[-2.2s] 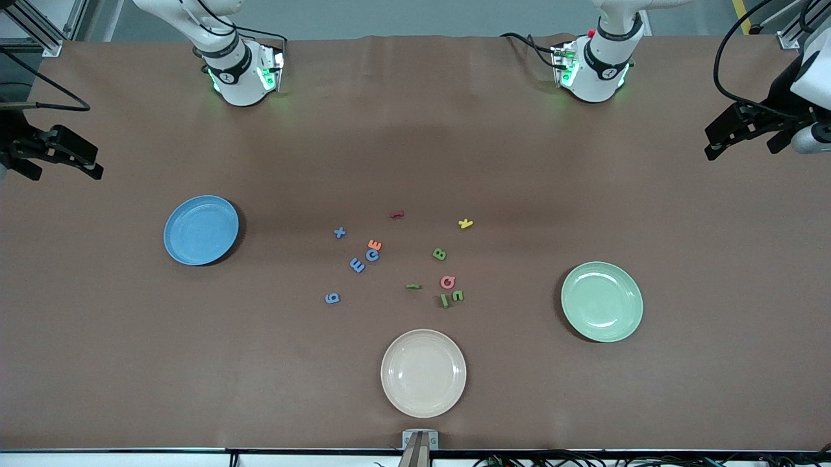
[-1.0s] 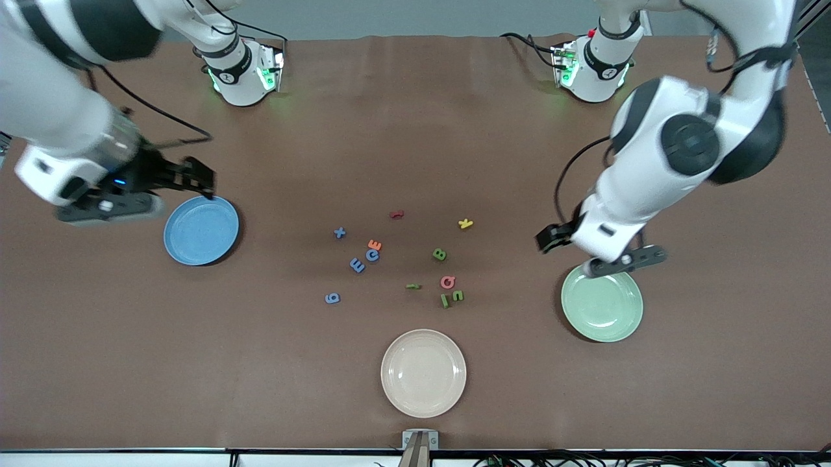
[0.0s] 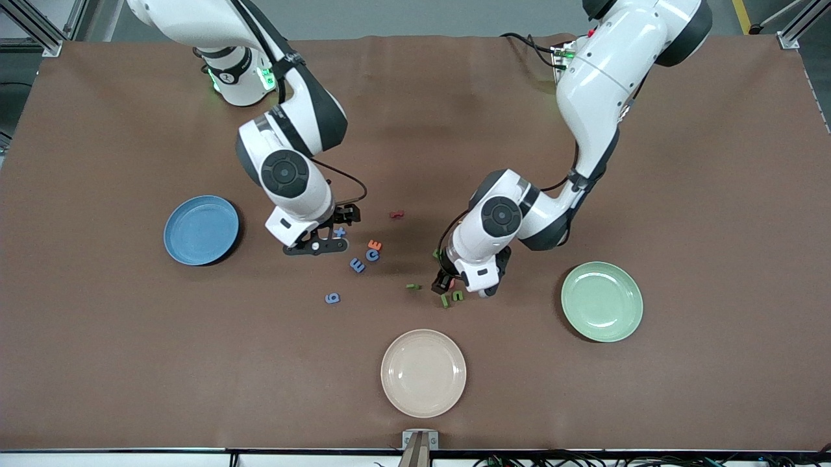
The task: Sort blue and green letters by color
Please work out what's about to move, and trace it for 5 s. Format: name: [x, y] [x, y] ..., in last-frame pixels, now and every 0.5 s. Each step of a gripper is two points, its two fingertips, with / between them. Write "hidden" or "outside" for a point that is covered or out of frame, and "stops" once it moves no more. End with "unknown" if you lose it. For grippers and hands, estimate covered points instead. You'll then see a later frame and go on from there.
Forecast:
blue letter x: [340, 232] [340, 232] [340, 232] [340, 232] [340, 232] [340, 232] [338, 234] [293, 235] [221, 234] hidden hidden
small thin green letter: [414, 285] [414, 285] [414, 285] [414, 285] hidden hidden hidden hidden hidden hidden [610, 292]
robot's left gripper: [435, 286]/[446, 263] [417, 289]/[423, 266] [412, 291]/[417, 270] [410, 294]/[414, 274] [407, 291]/[410, 279] [410, 293]/[411, 289] [464, 302]/[465, 298] [561, 297]/[562, 294] [601, 289]/[605, 285] [587, 298]/[609, 278] [489, 291]/[510, 270]
robot's right gripper: [310, 224]/[348, 221] [322, 230]/[356, 227] [327, 232]/[358, 229] [330, 235]/[356, 233] [329, 234]/[354, 232] [332, 233]/[349, 232] [335, 233]/[346, 232] [311, 236]/[322, 234] [224, 236]/[236, 233] [202, 228]/[214, 225] [202, 223]/[213, 220]

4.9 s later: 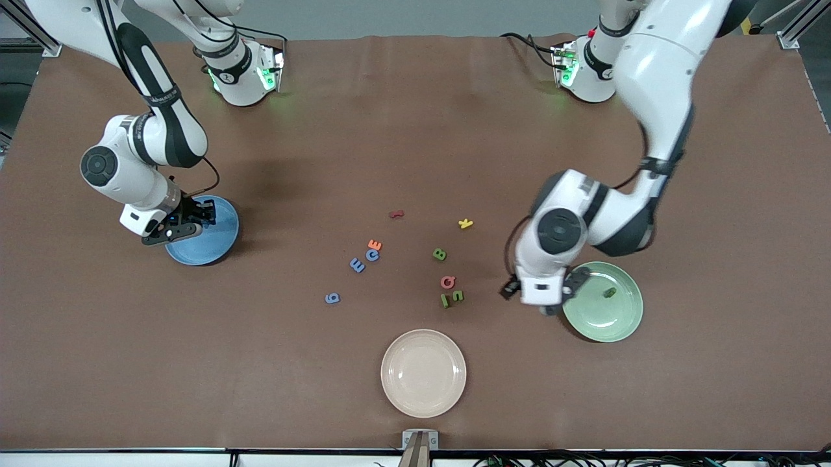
blue lowercase letter g: [332, 298] [332, 298] [332, 298] [332, 298] [332, 298] [332, 298] [332, 298] [332, 298] [332, 299] [318, 295] [268, 277]
green letter N: [444, 301] [444, 301] [444, 301] [444, 301] [444, 301] hidden hidden [596, 287] hidden [596, 287] [596, 287]
robot's left gripper: [509, 291]/[532, 268] [452, 303]/[470, 290] [432, 303]/[450, 292] [433, 304]/[446, 295] [439, 302]/[442, 300] [486, 306]/[489, 303] [578, 291]/[581, 288] [594, 292]/[605, 284] [528, 296]/[554, 275] [458, 291]/[477, 277] [447, 301]/[465, 289]
robot's right gripper: [201, 224]/[212, 221] [202, 221]/[215, 218] [196, 224]/[224, 217] [246, 236]/[276, 233] [298, 274]/[327, 272] [311, 293]/[341, 290] [320, 293]/[348, 290] [324, 295]/[345, 293] [327, 297]/[341, 295] [316, 295]/[329, 294] [256, 269]/[270, 267]

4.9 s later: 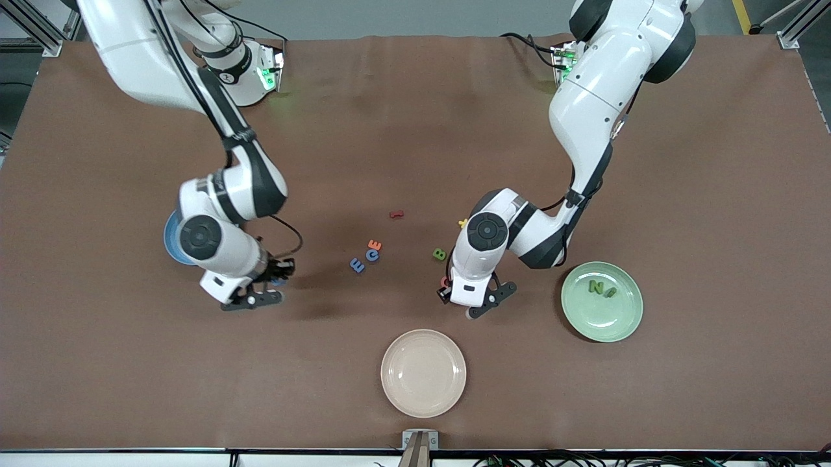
blue lowercase letter g: [275, 282] [239, 261] [202, 240] [189, 230] [193, 229] stops
robot's left gripper: [448, 299]/[466, 287] [449, 302]/[464, 291] [453, 299]/[462, 293] [512, 303]/[522, 295] [583, 300]/[592, 292] [573, 304]/[595, 286] [481, 278]/[509, 257] [438, 261]/[456, 240] [431, 266]/[443, 245] [433, 263]/[438, 253] [484, 273]/[490, 263]
robot's right gripper: [270, 277]/[284, 275] [214, 248]/[228, 245] [179, 238]/[192, 234] [188, 226]/[200, 222] [180, 224]/[201, 217] [178, 224]/[211, 215] [238, 226]/[272, 229] [313, 237]/[342, 254] [345, 251]/[371, 269] [352, 253]/[371, 268] [354, 255]/[371, 267]

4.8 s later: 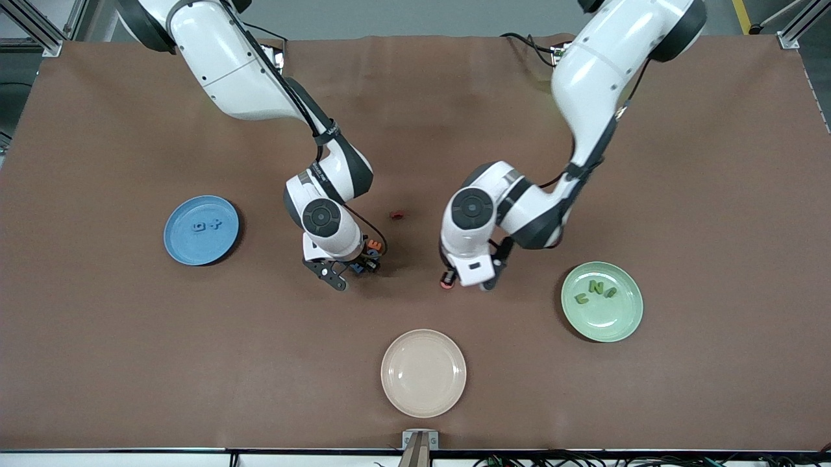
blue letter E: [357, 265] [357, 265] hidden hidden hidden hidden hidden hidden [208, 246] stops
robot's left gripper: [453, 273]/[457, 264] [544, 277]/[551, 268] [598, 289]/[606, 281] [601, 302]/[609, 295] [610, 317]/[629, 302] [641, 317]/[675, 295] [698, 254]/[749, 238] [730, 198]/[786, 187] [740, 187]/[795, 178] [738, 187]/[794, 179] [729, 188]/[784, 181]
robot's right gripper: [354, 254]/[371, 267] [354, 257]/[369, 268] [351, 259]/[366, 269] [352, 262]/[363, 270] [349, 266]/[360, 274] [312, 259]/[326, 266] [243, 245]/[258, 247] [202, 248]/[217, 246] [197, 250]/[211, 246] [201, 247]/[214, 242] [196, 248]/[219, 239]

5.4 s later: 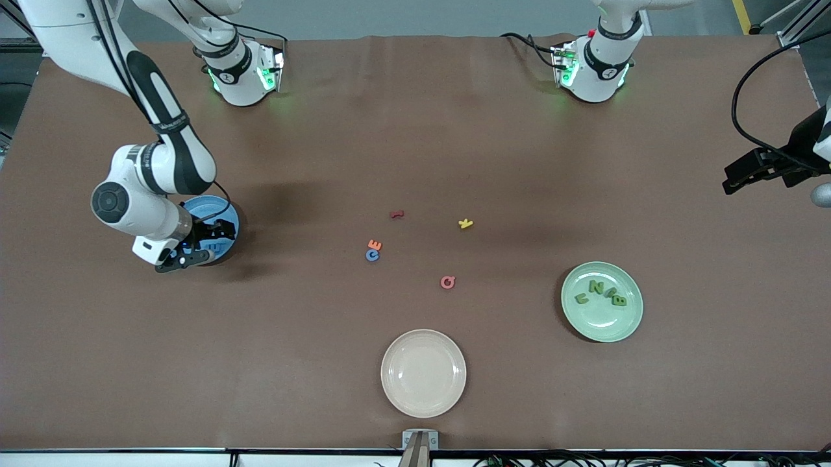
robot's left gripper: [725, 191]/[780, 184] [727, 191]/[782, 184] [728, 191]/[783, 184] [728, 191]/[782, 184] [724, 194]/[778, 187] [723, 194]/[777, 187] [721, 195]/[775, 188] [705, 195]/[759, 189] [684, 194]/[737, 188] stops
robot's right gripper: [201, 246]/[232, 237] [254, 237]/[287, 237] [321, 228]/[353, 234] [352, 250]/[382, 258] [365, 250]/[392, 257] [364, 254]/[386, 260] [366, 255]/[384, 260] [367, 256]/[379, 259] [365, 259]/[377, 262] [330, 259]/[344, 262] [250, 253]/[264, 253]

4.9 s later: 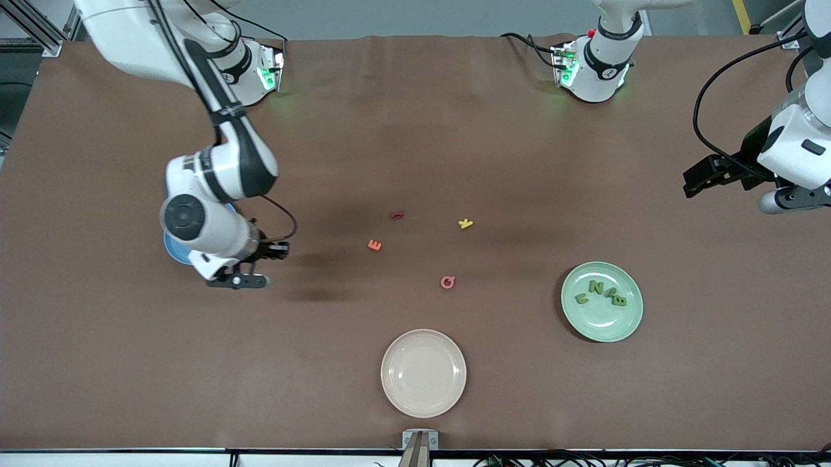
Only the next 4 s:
robot's right gripper: [266, 255]/[279, 255] [214, 247]/[227, 245] [185, 249]/[198, 246] [180, 250]/[194, 246] [170, 250]/[201, 243] [135, 240]/[173, 234] [79, 204]/[126, 202] [41, 176]/[96, 175] [28, 163]/[85, 161]

